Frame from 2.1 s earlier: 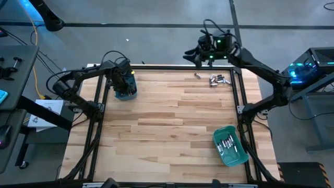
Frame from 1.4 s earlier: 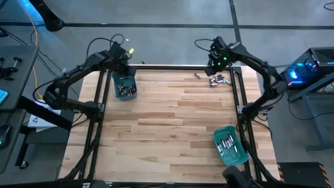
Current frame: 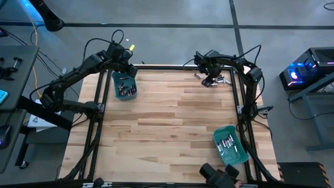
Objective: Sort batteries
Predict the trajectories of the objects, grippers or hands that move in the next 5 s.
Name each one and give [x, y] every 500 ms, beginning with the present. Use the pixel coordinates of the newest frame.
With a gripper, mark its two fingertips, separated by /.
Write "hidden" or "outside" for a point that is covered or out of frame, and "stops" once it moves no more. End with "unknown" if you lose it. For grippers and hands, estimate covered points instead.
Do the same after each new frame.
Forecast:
silver battery: [214, 85] [215, 85] [198, 84] [177, 78] [161, 57] [160, 60] [159, 61] [167, 66] [195, 103] hidden hidden
robot's left gripper: [135, 69]/[137, 70] [135, 69]/[137, 70] [135, 69]/[137, 70] [148, 66]/[149, 68] [161, 60]/[161, 64] [162, 62]/[162, 64] [162, 63]/[162, 63] [162, 63]/[162, 65] [160, 71]/[160, 74] stops
robot's right gripper: [214, 83]/[217, 78] [212, 89]/[215, 84] [211, 92]/[212, 91] [171, 72]/[171, 71] [162, 55]/[162, 55] [161, 59]/[161, 58] [160, 61]/[161, 58] [161, 60]/[162, 59] [194, 106]/[194, 106] [223, 142]/[223, 142] [228, 150]/[229, 149]

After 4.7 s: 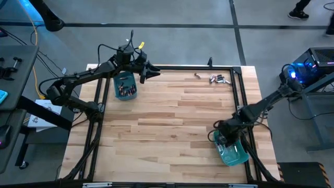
silver battery: [221, 81] [221, 81] [221, 81] [221, 81] hidden [221, 81] [221, 81] [222, 85] [225, 92] [228, 99] [231, 104]
black and copper battery: [220, 79] [220, 79] [220, 79] [220, 79] hidden [220, 79] [220, 79] [221, 83] [223, 88] [225, 92] [227, 95]
robot's left gripper: [160, 71]/[160, 74] [160, 70]/[160, 74] [160, 69]/[161, 72] [160, 68]/[161, 72] [161, 66]/[161, 70] stops
robot's right gripper: [227, 146]/[228, 146] [228, 151]/[230, 151] [232, 154]/[235, 153] [223, 155]/[226, 154] [200, 90]/[203, 90] [209, 82]/[215, 79] [218, 77]/[222, 71] [219, 78]/[222, 72] [220, 80]/[222, 73] [218, 76]/[219, 72] [216, 86]/[218, 83]

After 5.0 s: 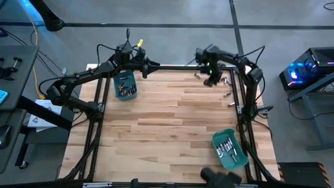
silver battery: [231, 104] [232, 104] [232, 105] [232, 107] hidden [222, 136] hidden hidden hidden [220, 159] [220, 159]
robot's right gripper: [216, 86]/[218, 83] [226, 107]/[228, 103] [234, 110]/[234, 104] [228, 109]/[228, 108] [203, 107]/[203, 107] [224, 141]/[224, 141] [226, 153]/[226, 153] [228, 157]/[228, 157] [225, 159]/[227, 157] [218, 156]/[223, 154] [209, 106]/[214, 102]

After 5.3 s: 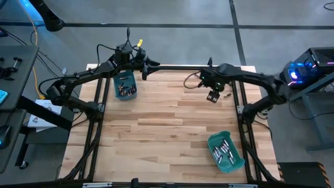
black and copper battery: [228, 95] [228, 95] [228, 95] hidden hidden [156, 51] [153, 55] [152, 57] [152, 58] [146, 62] hidden
robot's left gripper: [160, 65]/[161, 68] [160, 65]/[161, 68] [160, 65]/[161, 68] [160, 65]/[161, 68] [156, 59]/[157, 62] [145, 57]/[145, 61] [149, 54]/[150, 59] [154, 60]/[154, 65] [155, 62]/[155, 63] [148, 65]/[148, 65] [123, 93]/[124, 93]
robot's right gripper: [214, 96]/[218, 90] [222, 96]/[223, 88] [230, 100]/[230, 92] [225, 100]/[225, 99] [185, 90]/[185, 90] [156, 56]/[156, 56] [152, 56]/[153, 55] [152, 58]/[152, 58] [152, 60]/[152, 59] [156, 47]/[158, 43] [171, 47]/[173, 42]

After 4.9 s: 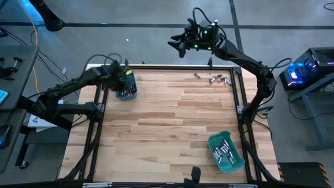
robot's left gripper: [124, 89]/[125, 89] [122, 95]/[124, 95] [123, 91]/[125, 91] [123, 84]/[127, 83] [131, 64]/[135, 63] [133, 64]/[137, 64] [133, 65]/[137, 64] [133, 65]/[137, 64] [133, 65]/[137, 64] [133, 65]/[137, 64] [135, 66]/[139, 66]
robot's right gripper: [168, 43]/[171, 38] [181, 55]/[182, 49] [184, 55]/[186, 49] [197, 67]/[200, 63] [215, 76]/[217, 71] [220, 81]/[221, 75] [219, 82]/[221, 75] [215, 78]/[218, 72] [215, 91]/[219, 87] [218, 92]/[222, 86] [217, 85]/[220, 80]

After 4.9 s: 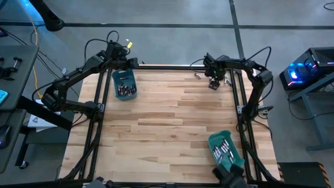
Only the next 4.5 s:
green plastic bin: [226, 151] [226, 150] [225, 148] [224, 147] [224, 147] [224, 147] [224, 147] [225, 146] [227, 143] [228, 141]
silver battery: [231, 160] [231, 159] hidden hidden [229, 156] [229, 156] [229, 156] [228, 155] [227, 154] [225, 152]
silver battery: [220, 159] [219, 158] [219, 156] [219, 156] [219, 156] [219, 156] [219, 156] [219, 155] [220, 153] [221, 152]
silver battery: [212, 78] [212, 78] hidden hidden hidden hidden hidden hidden hidden [229, 135]
robot's right gripper: [216, 85]/[220, 80] [218, 84]/[221, 78] [216, 78]/[220, 72] [216, 77]/[219, 72] [212, 78]/[215, 74] [217, 115]/[220, 111] [221, 129]/[221, 123] [222, 126]/[222, 126] [231, 122]/[231, 122] [229, 124]/[229, 120]

